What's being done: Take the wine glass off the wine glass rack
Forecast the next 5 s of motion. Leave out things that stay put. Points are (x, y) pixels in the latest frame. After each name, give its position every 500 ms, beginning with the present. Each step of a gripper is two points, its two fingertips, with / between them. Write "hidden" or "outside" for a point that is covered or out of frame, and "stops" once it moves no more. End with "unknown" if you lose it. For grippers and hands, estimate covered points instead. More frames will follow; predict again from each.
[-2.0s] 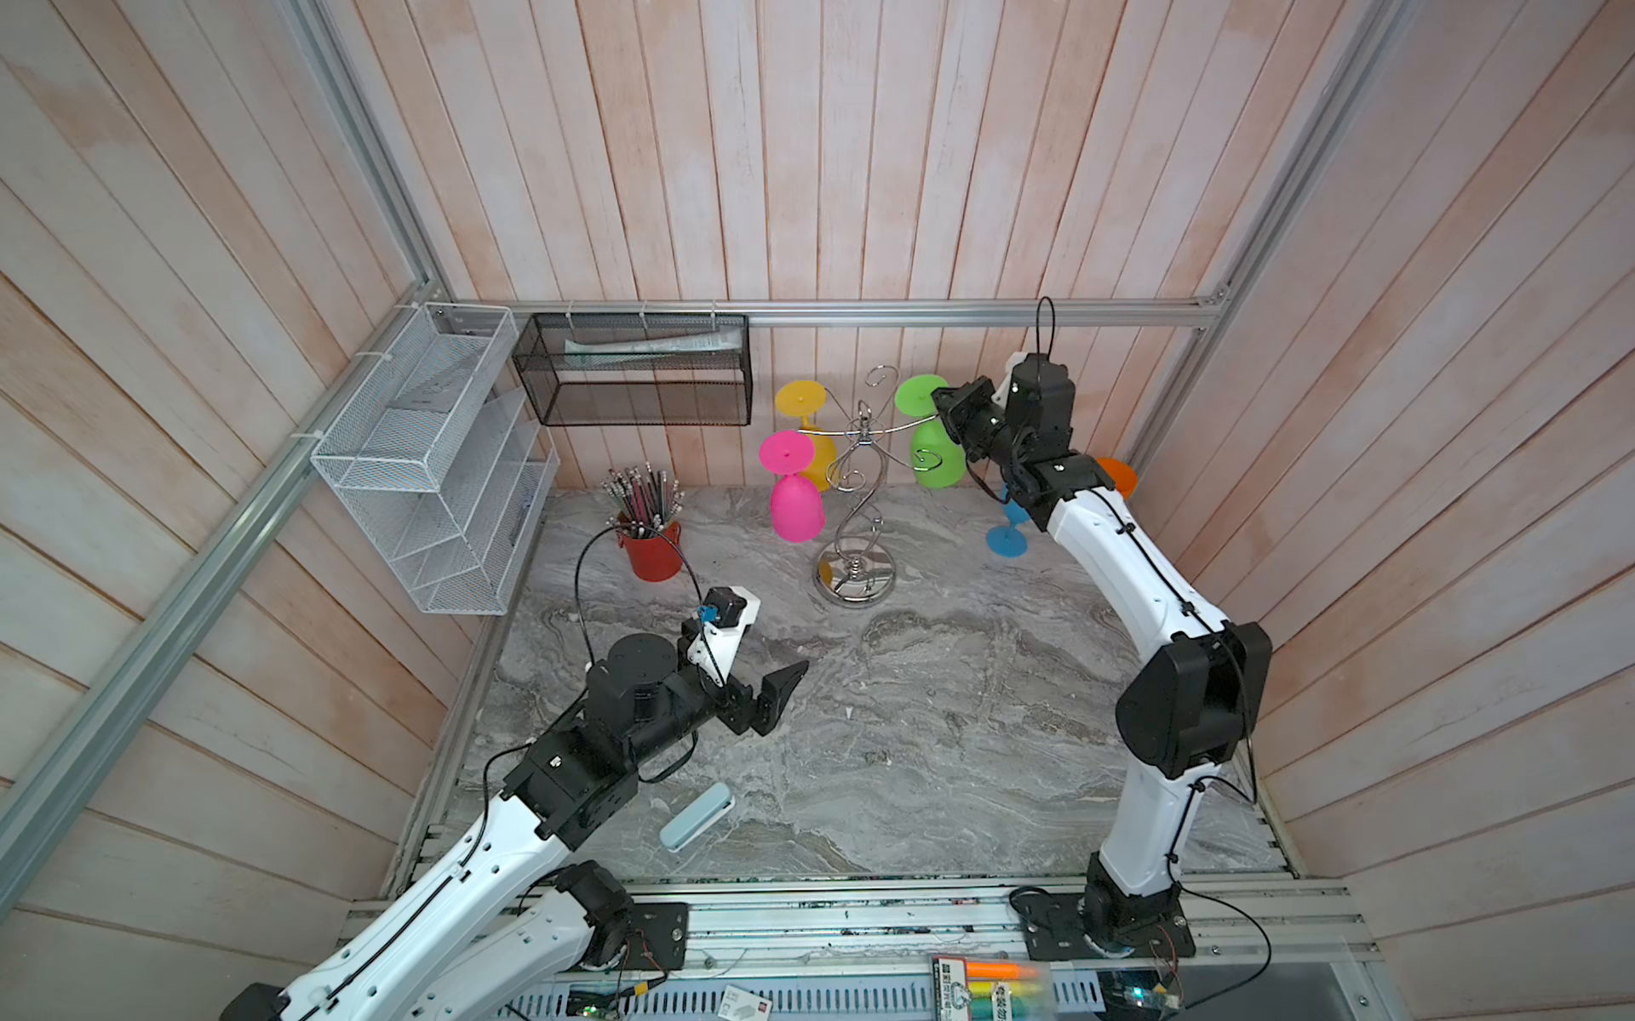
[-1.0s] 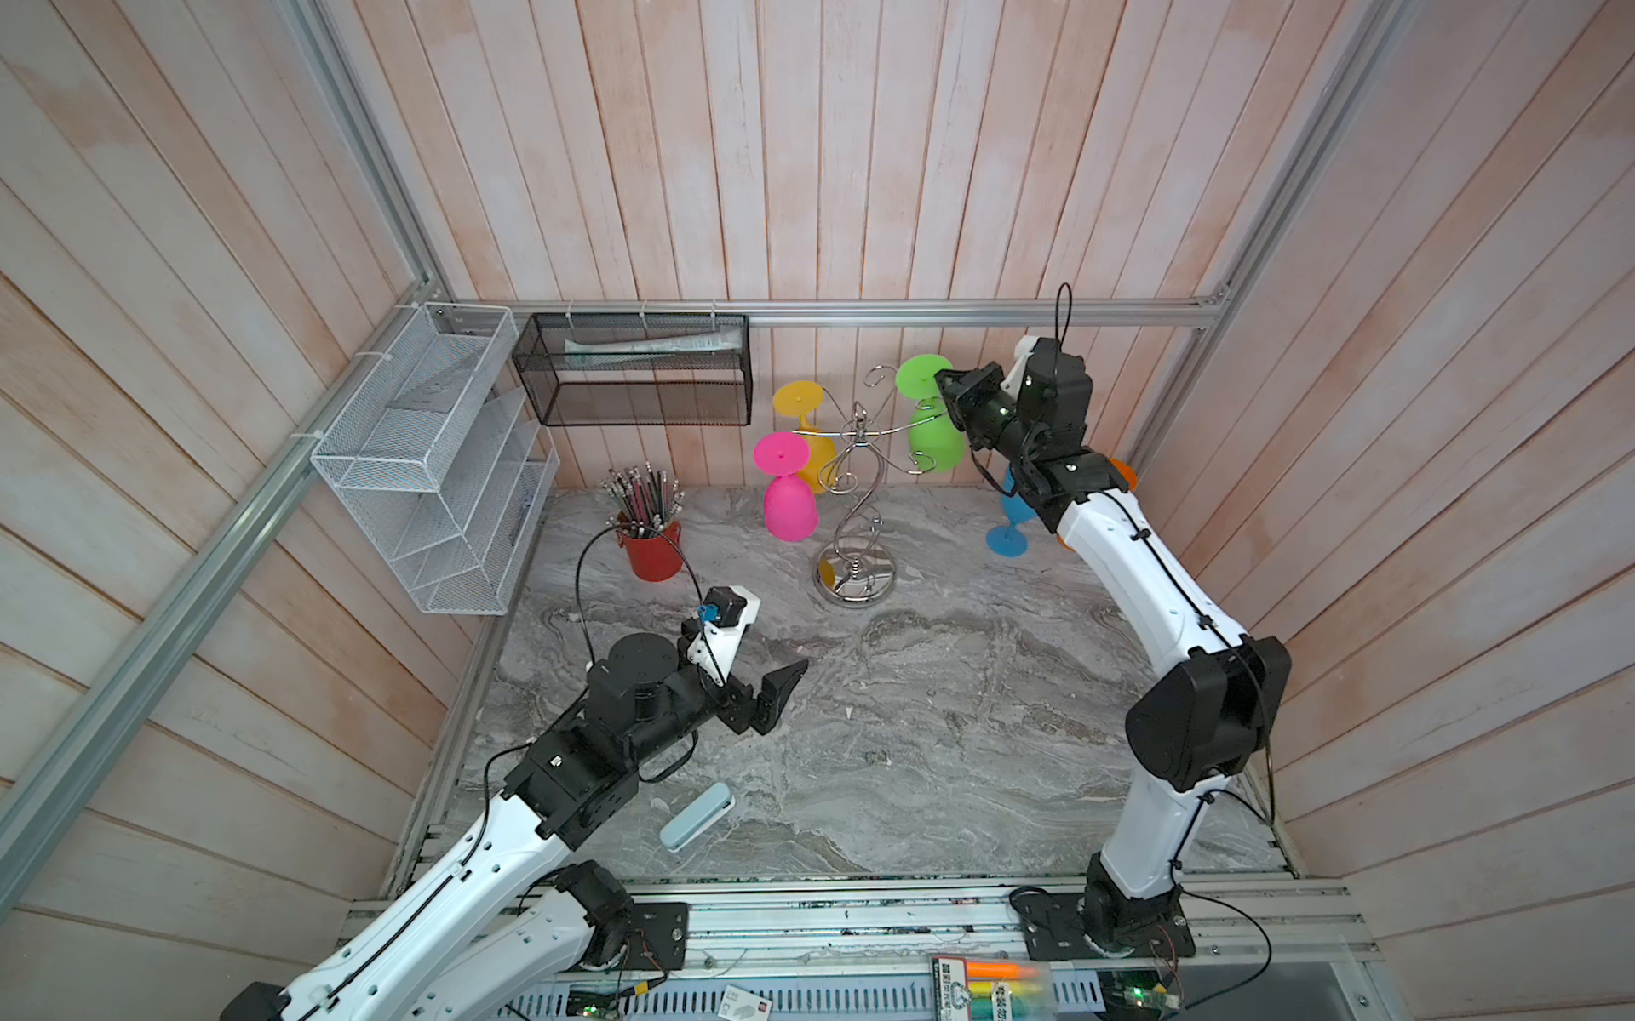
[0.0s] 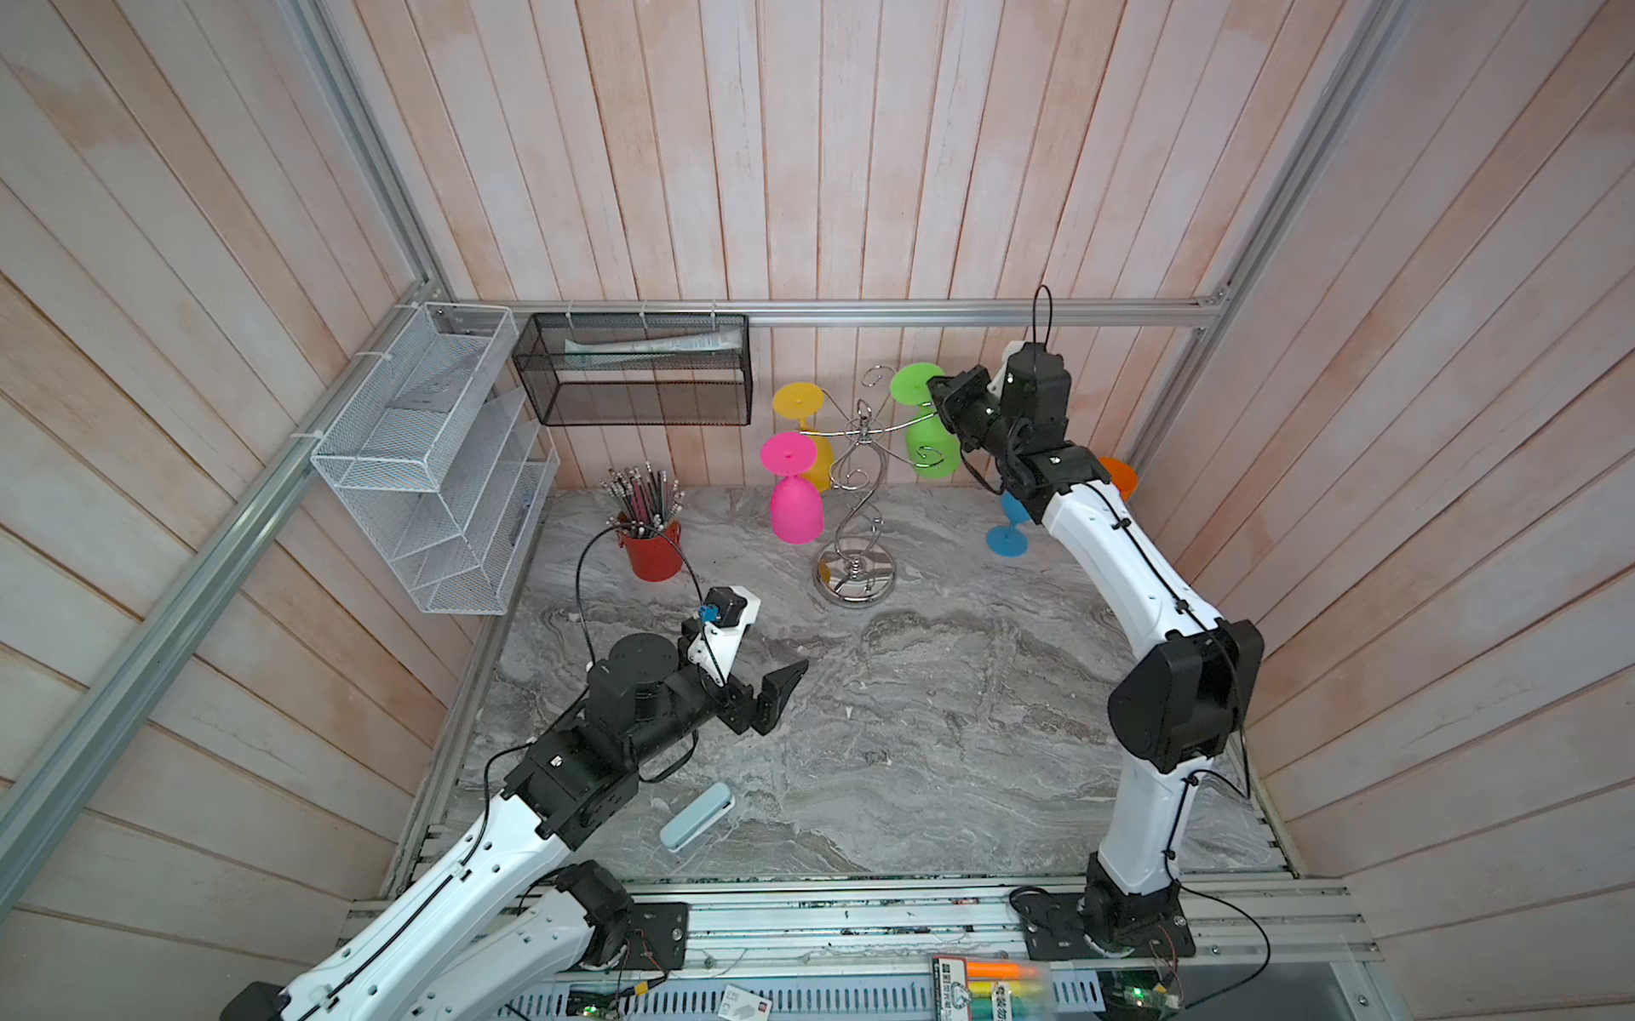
green wine glass: (927, 431) (925, 431) (938, 434) (947, 446) (946, 463) (945, 472) (938, 472) (932, 469) (944, 465) (968, 461) (1005, 465)
pink wine glass: (794, 495) (800, 505) (794, 498) (792, 484) (797, 469) stops
yellow wine glass: (807, 447) (802, 452) (810, 447) (825, 441) (847, 436) (863, 436) stops
robot's right gripper: (928, 381)/(929, 382) (926, 378)/(926, 379) (943, 378)/(943, 379) (952, 396)/(952, 397) (952, 417)/(952, 418) (957, 421)/(958, 422) (944, 424)/(944, 425) (933, 421)/(934, 422) (938, 412)/(939, 413) (969, 409)/(969, 410) (1027, 415)/(1027, 416)

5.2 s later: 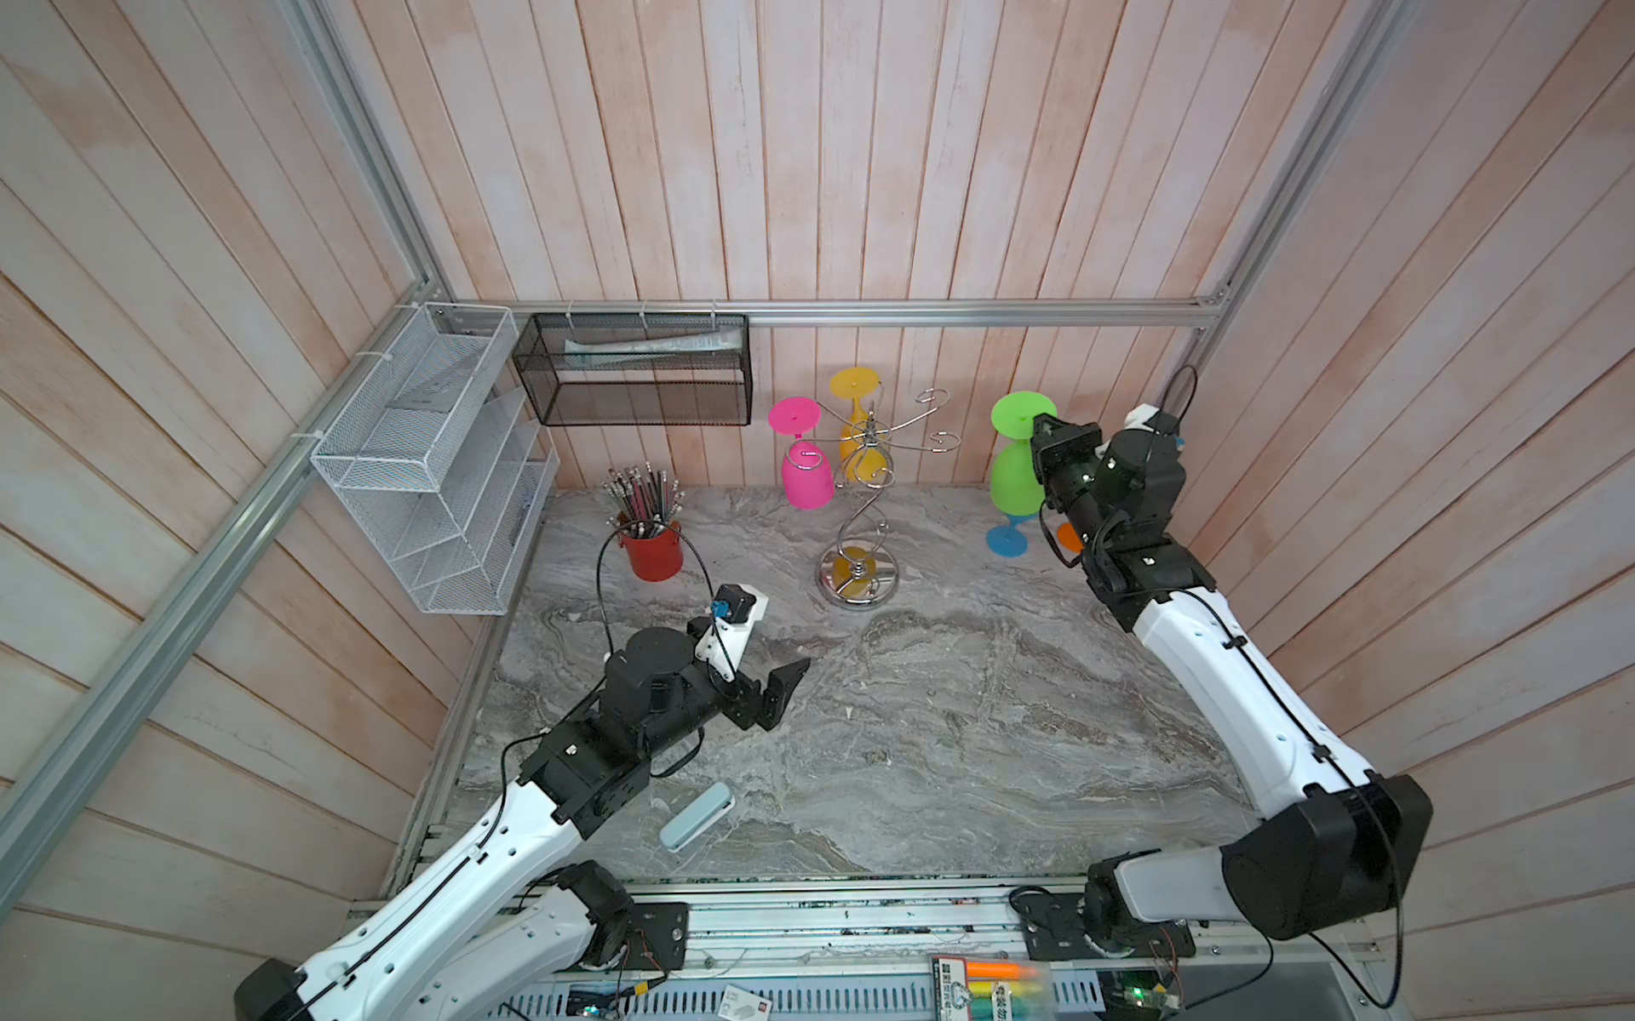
green wine glass: (1017, 467) (1029, 515) (995, 560) (968, 590) (951, 610) (941, 621) (939, 626) (936, 632) (943, 637) (950, 643) (940, 652)
robot's left gripper: (753, 625)/(807, 664) (750, 624)/(806, 662) (739, 619)/(797, 656) (791, 645)/(840, 701) (879, 706)/(896, 753) (895, 646)/(908, 678) (918, 616)/(926, 645) (911, 592)/(915, 607) (916, 596)/(917, 601) (912, 597)/(912, 599) (865, 607)/(867, 609)
robot's right gripper: (1040, 417)/(1040, 419) (1056, 472)/(1057, 473) (981, 544)/(982, 545) (961, 563)/(962, 564) (956, 568)/(956, 569) (947, 583)/(948, 584) (940, 579)/(941, 580) (938, 580)/(938, 581) (937, 579)/(937, 580) (943, 562)/(948, 577) (993, 555)/(1008, 559)

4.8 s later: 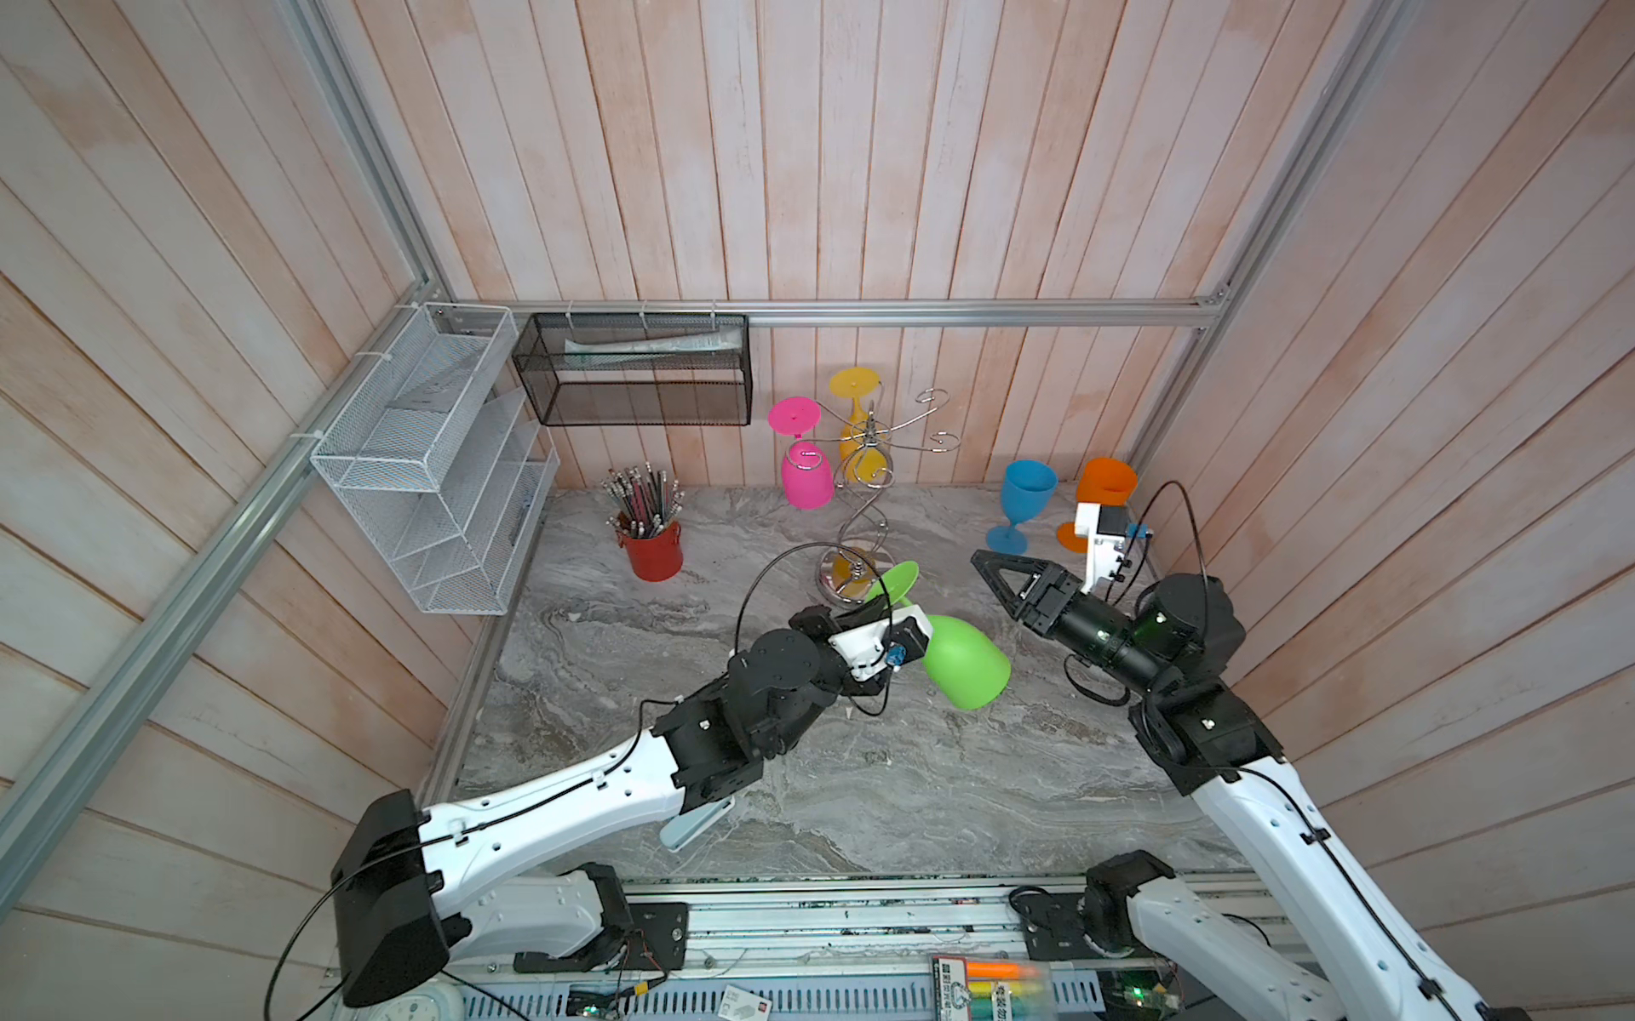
green wine glass: (948, 648) (924, 659) (908, 655) (896, 640) (889, 628) (894, 607) (927, 581) (974, 569) (1012, 570) (1046, 575) (1080, 577)
robot's left gripper: (885, 598)/(886, 600) (835, 638)/(837, 639) (809, 646)/(811, 646) (808, 639)/(809, 639) (805, 642)/(806, 642) (772, 637)/(816, 643) (750, 644)/(805, 651) (744, 655)/(803, 666) (743, 660)/(801, 675) (753, 668)/(811, 684) (776, 658)/(833, 674)
robot's right gripper: (976, 555)/(989, 563) (1002, 577)/(1019, 577) (989, 598)/(1005, 598) (951, 617)/(965, 617) (936, 622)/(937, 622) (942, 598)/(943, 598) (967, 578)/(968, 578) (1017, 569)/(1018, 569) (1069, 569)/(1070, 569) (1098, 582)/(1099, 582) (1109, 578)/(1110, 579)

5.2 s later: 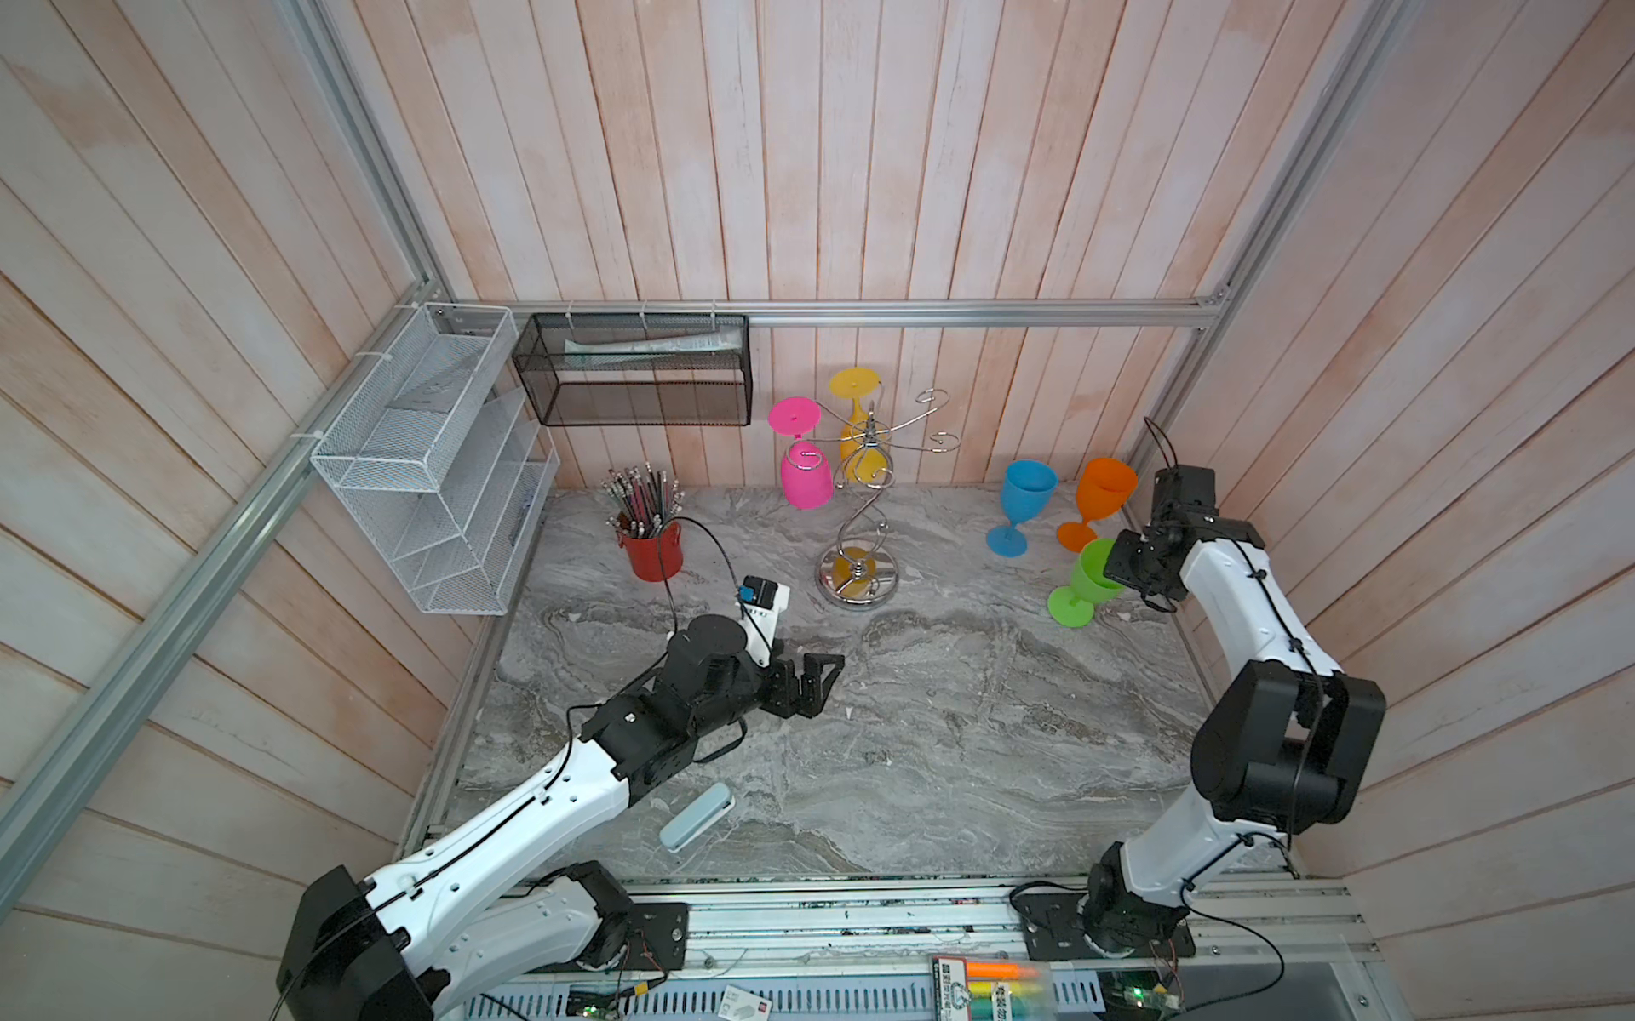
green wine glass: (1096, 577) (1132, 562) (1139, 550) (1138, 545) (1139, 541) (1139, 541) (1139, 541) hidden (1139, 541) stops
robot's left gripper: (784, 644)/(842, 662) (803, 619)/(861, 635) (811, 617)/(869, 631) (809, 612)/(867, 628) (803, 608)/(862, 624) (789, 607)/(849, 625) (773, 607)/(834, 625) (723, 547)/(791, 555) (692, 537)/(756, 535) (702, 565)/(764, 565) (704, 562)/(765, 563)
robot's right gripper: (1131, 576)/(1132, 576) (1168, 565)/(1169, 566) (1176, 553)/(1176, 553) (1162, 545)/(1187, 556) (1165, 506)/(1220, 529) (1139, 483)/(1210, 510) (1113, 441)/(1191, 465) (1006, 461)/(1074, 469) (920, 507)/(974, 495) (864, 502)/(921, 486) (895, 474)/(954, 463)

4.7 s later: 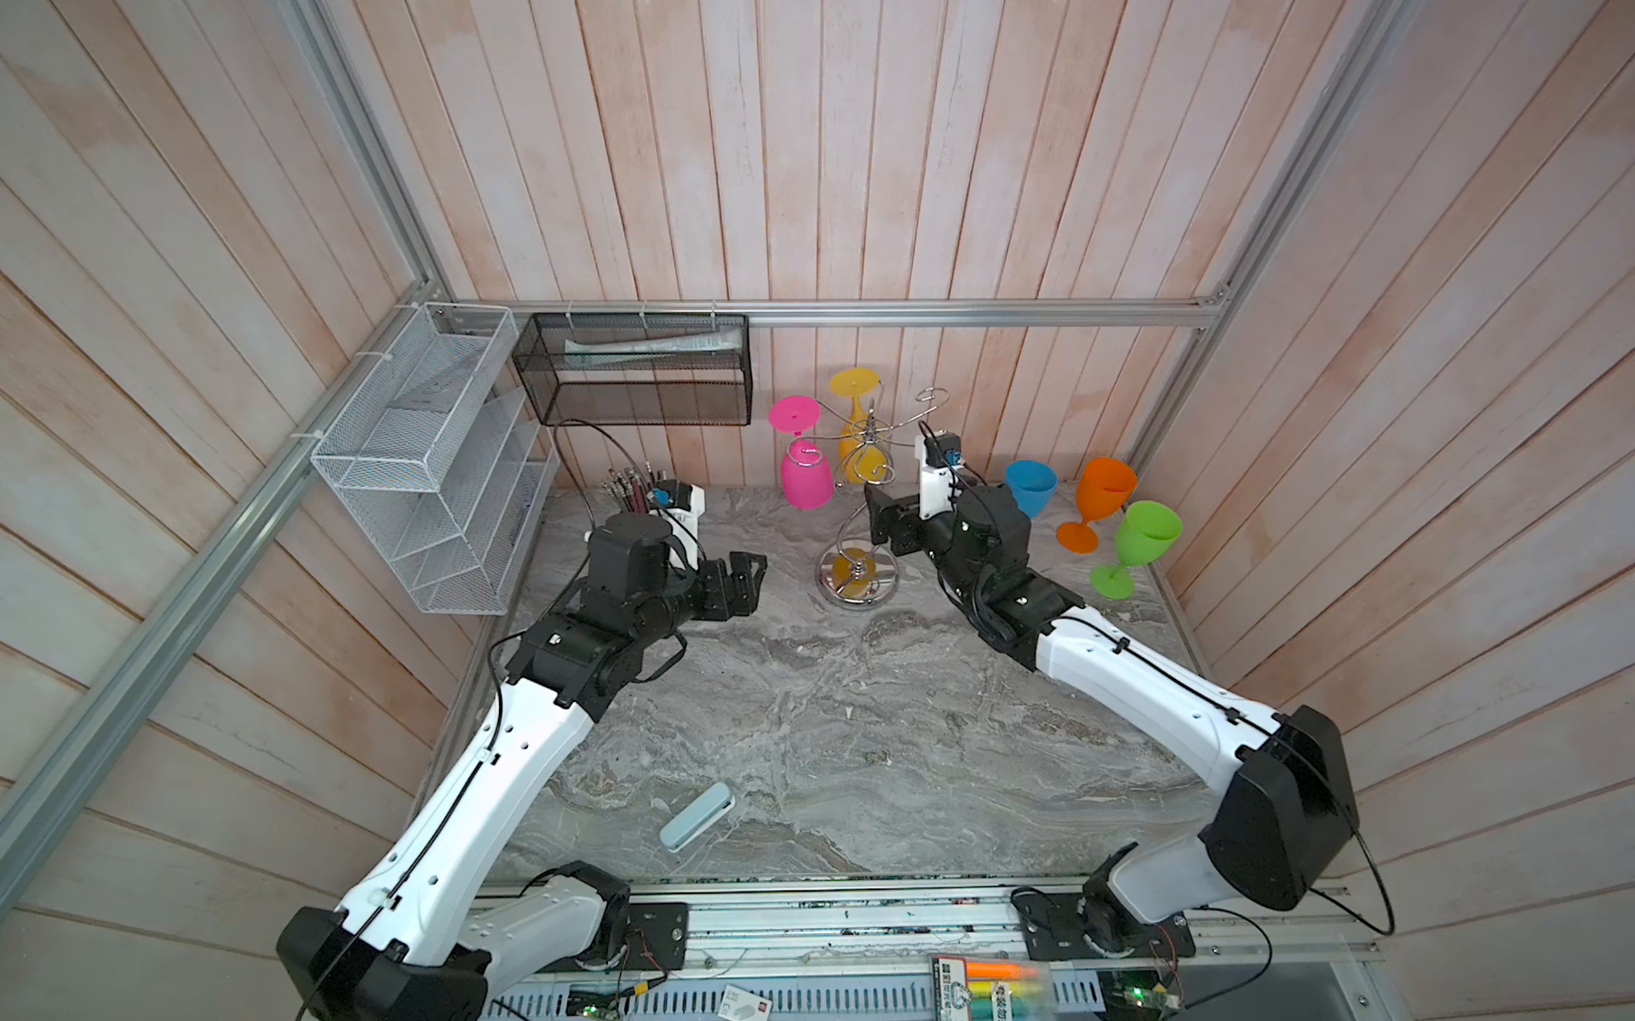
robot's left gripper: (703, 563)/(764, 563) (704, 562)/(765, 563) (710, 563)/(768, 560) (721, 559)/(773, 548) (729, 540)/(773, 522) (774, 506)/(797, 482) (791, 496)/(806, 470) (797, 470)/(808, 448) (804, 443)/(809, 434) stops
robot's right gripper: (868, 486)/(927, 471) (929, 470)/(988, 464) (955, 482)/(1011, 480) (994, 426)/(1053, 426) (959, 455)/(1009, 447) (975, 461)/(1026, 449) stops

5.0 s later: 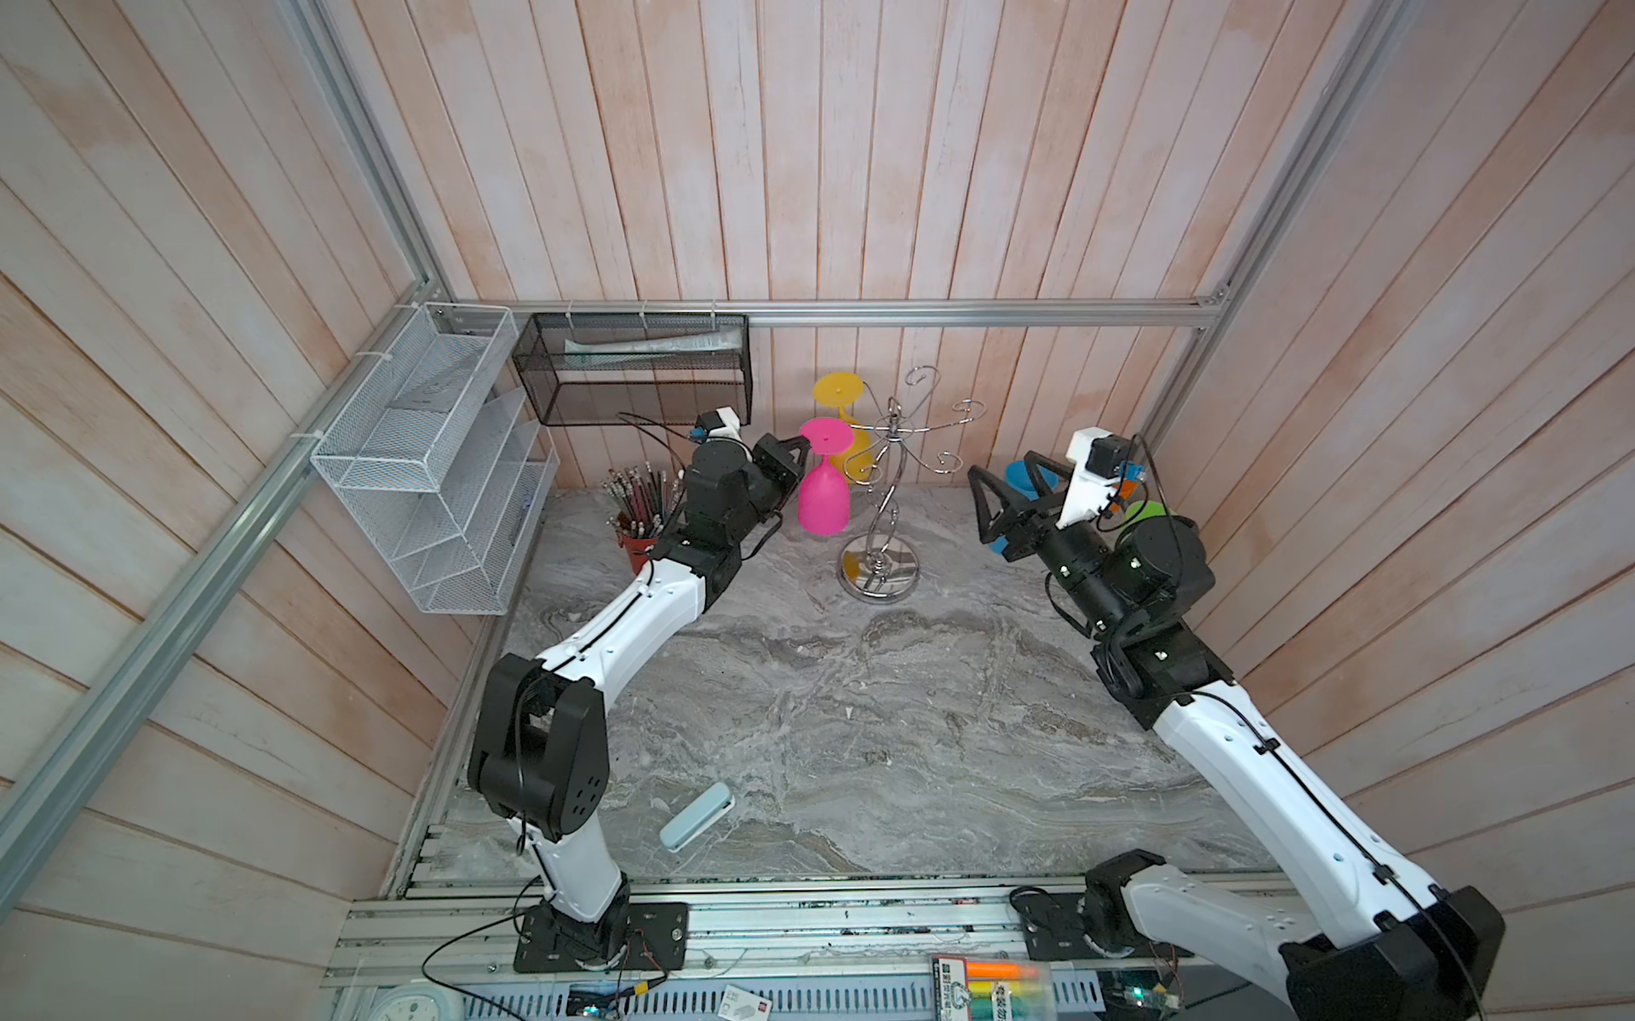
pink wine glass: (825, 488) (820, 488) (820, 485) (820, 485) (810, 477) (810, 475) (807, 472) (801, 461) (802, 446) stops
robot's left gripper: (805, 440)/(805, 440) (795, 438)/(796, 436) (789, 459)/(805, 432) (800, 449)/(810, 432) (805, 437)/(806, 435) (805, 436)/(806, 435) (801, 432)/(803, 429) (793, 425)/(793, 424) (795, 402)/(796, 400) (801, 398)/(801, 397) (812, 404)/(813, 403)

